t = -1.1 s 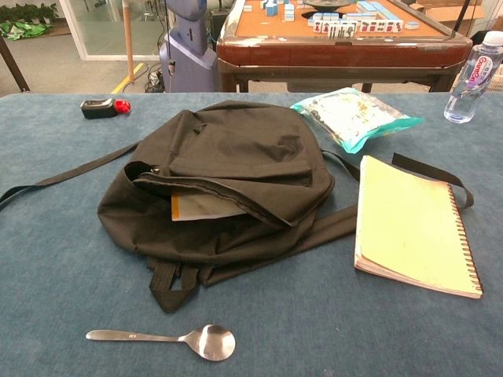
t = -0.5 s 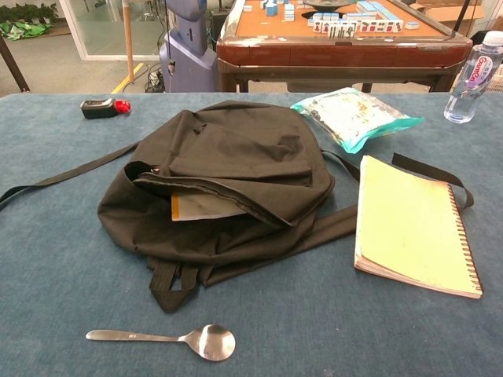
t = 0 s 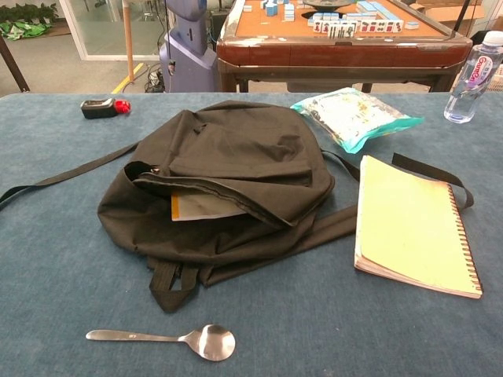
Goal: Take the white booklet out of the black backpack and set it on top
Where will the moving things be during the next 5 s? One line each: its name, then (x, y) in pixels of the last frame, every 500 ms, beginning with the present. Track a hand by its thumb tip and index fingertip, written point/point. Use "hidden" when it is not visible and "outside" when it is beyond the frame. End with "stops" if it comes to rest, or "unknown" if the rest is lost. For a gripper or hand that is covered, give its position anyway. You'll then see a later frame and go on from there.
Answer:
black backpack: (219, 188) (219, 188) (219, 188) (219, 188) (219, 180) (222, 165) stops
left robot hand: outside outside outside outside outside (81, 161)/(133, 92) (160, 202)/(210, 151) (164, 210)/(210, 165) (161, 212)/(209, 165) (165, 218)/(217, 163) (171, 222)/(224, 168)
right robot hand: outside (399, 204)/(336, 144) (297, 217)/(248, 168) (243, 207)/(217, 175) (237, 143)/(242, 115) (261, 88)/(273, 63) (271, 90)/(283, 65) (273, 98)/(284, 72) (253, 90)/(261, 66) (254, 83)/(263, 60) (256, 85)/(266, 63)

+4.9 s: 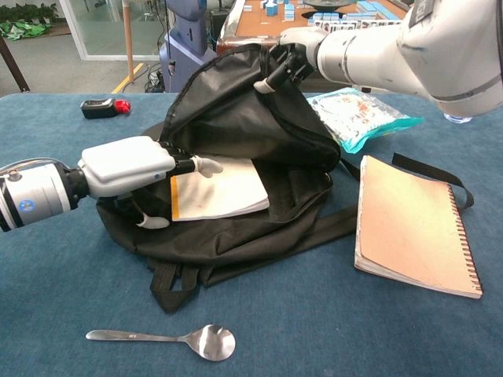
white booklet with yellow spine: (214, 181) (218, 179) (224, 171) (223, 159) (187, 117) (94, 47) (115, 61) (156, 134) (162, 155) (163, 159) (163, 159)
black backpack: (221, 168) (222, 168) (223, 168) (224, 169) (221, 177) (219, 188) stops
left robot hand: (167, 223)/(221, 169) (188, 218)/(235, 163) (202, 192)/(219, 176) (204, 162)/(211, 149) (158, 93)/(163, 69) (52, 2)/(63, 0) (89, 25)/(101, 12) (160, 115)/(167, 91) (134, 142)/(148, 85) (7, 140)/(30, 69) outside
right robot hand: (255, 85)/(265, 63) (259, 87)/(269, 64) (263, 86)/(272, 64) (270, 90)/(279, 68) (268, 113)/(275, 91) (274, 179)/(244, 128) (335, 160)/(296, 104) (387, 115)/(352, 59) (435, 106)/(400, 47) (500, 115)/(459, 71) outside

